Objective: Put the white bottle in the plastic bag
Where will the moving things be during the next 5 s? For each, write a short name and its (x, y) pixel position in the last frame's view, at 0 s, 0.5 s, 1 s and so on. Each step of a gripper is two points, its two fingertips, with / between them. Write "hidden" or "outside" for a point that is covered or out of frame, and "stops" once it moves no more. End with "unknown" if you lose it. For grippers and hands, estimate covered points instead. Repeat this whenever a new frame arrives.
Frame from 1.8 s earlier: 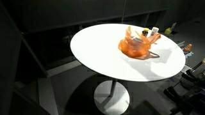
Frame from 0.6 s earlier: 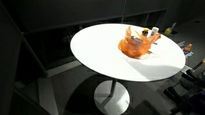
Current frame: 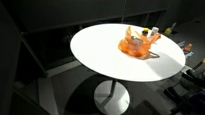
white bottle: (153, 35) (153, 35) (153, 35) (153, 35) (153, 35) (153, 35) (153, 35) (153, 35) (153, 35) (153, 33) (152, 27)
gripper: outside (198, 2)/(189, 3) (197, 2)/(187, 3) (184, 9)/(175, 11) (172, 18)/(163, 19) (164, 23)/(156, 24) (163, 24)/(154, 25) (162, 27)/(153, 28) (159, 30)/(153, 31) (156, 30)/(153, 31) (156, 23)/(153, 24)

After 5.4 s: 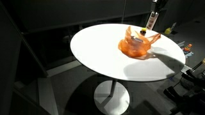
white bottle: (152, 20) (150, 19) (149, 19) (148, 24) (146, 27) (144, 29) (143, 31) (140, 33) (138, 36) (138, 37) (137, 38)
gripper: (156, 16)/(153, 17) (153, 14)/(150, 15) (152, 15)/(150, 16) (151, 21)/(149, 22) (148, 23)/(147, 25) (146, 25)/(145, 27) (145, 28)/(143, 30) (142, 29)/(141, 31) (140, 32)/(138, 33) (140, 33)/(138, 34) (141, 31)/(138, 34)

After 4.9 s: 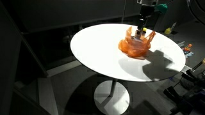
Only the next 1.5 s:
gripper: (141, 32)/(138, 35) (146, 29)/(142, 32) (156, 27)/(150, 29) (170, 22)/(163, 24)

